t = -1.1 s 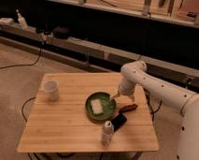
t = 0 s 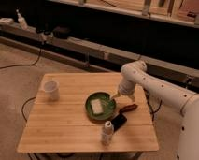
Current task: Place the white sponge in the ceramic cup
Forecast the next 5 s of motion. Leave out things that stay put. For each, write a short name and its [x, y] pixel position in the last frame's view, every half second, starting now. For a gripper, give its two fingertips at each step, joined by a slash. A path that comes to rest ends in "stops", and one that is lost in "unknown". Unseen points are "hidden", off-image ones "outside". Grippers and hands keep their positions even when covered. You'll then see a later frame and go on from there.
white sponge: [97, 107] [97, 107] [97, 107] [96, 107] [96, 107] [95, 107] [95, 106] [96, 106] [95, 96] [84, 80] [64, 73]
robot's right gripper: [132, 103]/[112, 101] [132, 103]/[112, 101] [128, 95]/[108, 96] [118, 96]/[99, 99] [110, 98]/[92, 103] [105, 103]/[88, 108] [103, 107]/[92, 109] [101, 104]/[93, 105] [100, 96]/[92, 97] [87, 78]/[78, 79] [68, 71]/[59, 74]

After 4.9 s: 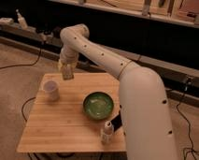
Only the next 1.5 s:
white sponge: [67, 72] [54, 76] [51, 78] [49, 82]
robot's right gripper: [72, 71]/[63, 73] [58, 75]/[49, 79] [59, 74]/[41, 82] [57, 76]/[38, 85]

